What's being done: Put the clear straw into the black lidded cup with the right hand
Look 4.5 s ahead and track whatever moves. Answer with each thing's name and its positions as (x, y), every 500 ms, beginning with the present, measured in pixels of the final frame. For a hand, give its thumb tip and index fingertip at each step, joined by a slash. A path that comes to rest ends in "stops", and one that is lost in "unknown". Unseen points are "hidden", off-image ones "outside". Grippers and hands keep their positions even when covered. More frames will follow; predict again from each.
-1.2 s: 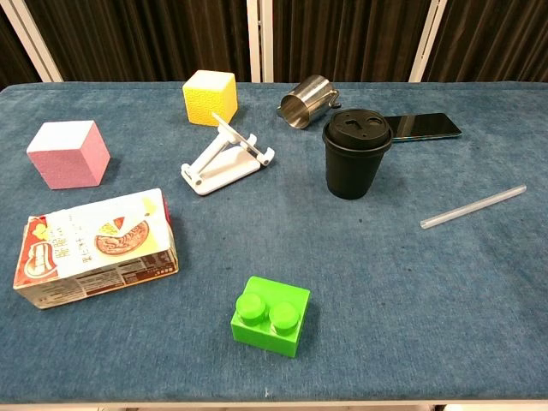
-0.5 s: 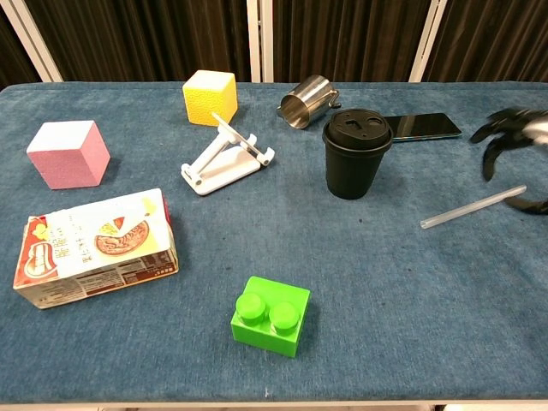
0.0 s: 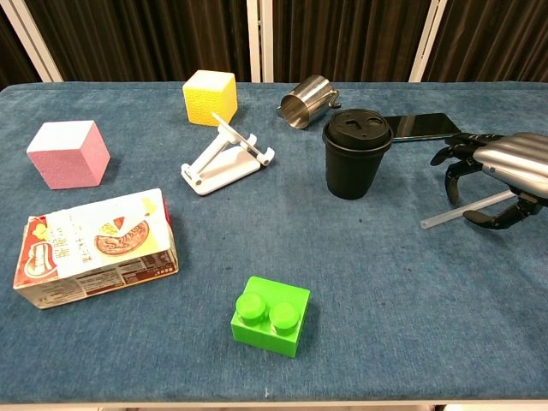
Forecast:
clear plastic straw: (474, 206) (473, 200) (464, 121) (420, 28) (375, 46) (377, 50) (379, 57) (381, 73) (381, 112) (381, 112)
right five-fingered robot hand: (466, 214)/(453, 202) (458, 210)/(448, 200) (455, 121)/(446, 114) (427, 6)/(416, 2) (386, 9)/(374, 7) (388, 17)/(374, 15) (390, 25)/(375, 22) (394, 34)/(380, 27) (406, 30)/(401, 10) outside

